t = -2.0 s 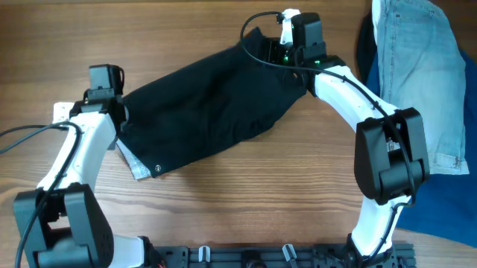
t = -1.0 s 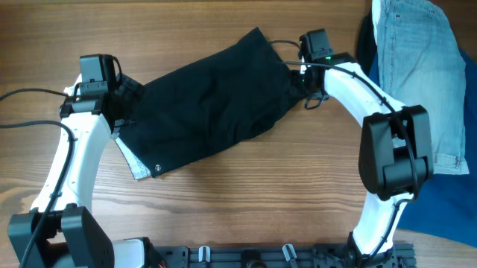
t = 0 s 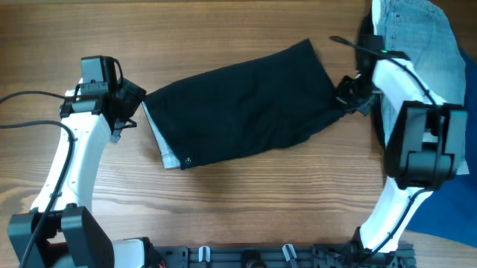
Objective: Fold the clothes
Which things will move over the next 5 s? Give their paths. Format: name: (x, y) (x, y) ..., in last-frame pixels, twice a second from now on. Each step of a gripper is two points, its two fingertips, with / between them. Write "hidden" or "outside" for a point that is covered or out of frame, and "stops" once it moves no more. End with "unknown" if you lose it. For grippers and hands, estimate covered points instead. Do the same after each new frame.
black shorts: (246, 108) (246, 108) (246, 108) (219, 95) (214, 90) (241, 92) (252, 96) (259, 100) (259, 100) (253, 100) (263, 86)
robot's left gripper: (115, 126)/(135, 95) (142, 141)/(167, 120) (160, 127)/(182, 117) (151, 106)/(151, 106) (150, 70)/(150, 70) (211, 61)/(211, 61) (258, 76)/(258, 76) (243, 76)/(276, 69) (233, 72)/(265, 83) (218, 71)/(251, 80) (177, 54)/(215, 59)
robot's right gripper: (342, 109)/(342, 109) (320, 91)/(349, 103) (326, 73)/(357, 82) (307, 75)/(333, 81) (286, 96)/(287, 96) (285, 98)/(285, 98) (285, 93)/(285, 93) (328, 39)/(343, 49) (315, 70)/(332, 81) (292, 90)/(293, 90) (264, 41)/(265, 40)

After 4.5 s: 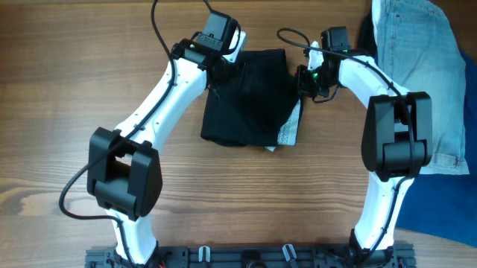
black shorts: (253, 100) (263, 86) (265, 81) (265, 80) (265, 80) (265, 80) (256, 69) (156, 58) (95, 58) (85, 53) (87, 50)
robot's left gripper: (218, 71)/(251, 80) (177, 54)/(215, 59) (178, 57)/(215, 62) (184, 60)/(220, 64) (219, 66)/(253, 74) (282, 103)/(297, 133) (265, 91)/(272, 101) (178, 73)/(178, 73) (112, 49)/(112, 49) (113, 38)/(114, 38) (99, 43)/(130, 31)
robot's right gripper: (292, 90)/(293, 90) (264, 41)/(265, 40) (280, 42)/(307, 50) (286, 59)/(286, 59) (335, 26)/(362, 39) (353, 31)/(381, 47) stops

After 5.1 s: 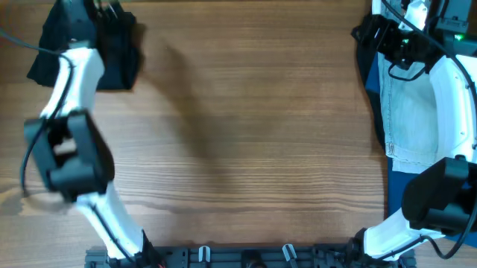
robot's left gripper: (85, 23)/(118, 11) (73, 15)/(117, 3) (76, 21)/(119, 9) (77, 21)/(120, 10) (77, 22)/(120, 10) (77, 22)/(120, 10) (85, 45)/(127, 33) (129, 123)/(168, 126) (128, 141)/(165, 142) stops
robot's right gripper: (353, 32)/(381, 48) (381, 53)/(428, 53) (386, 68)/(440, 64) (334, 130)/(377, 120) (330, 142)/(369, 135) stops

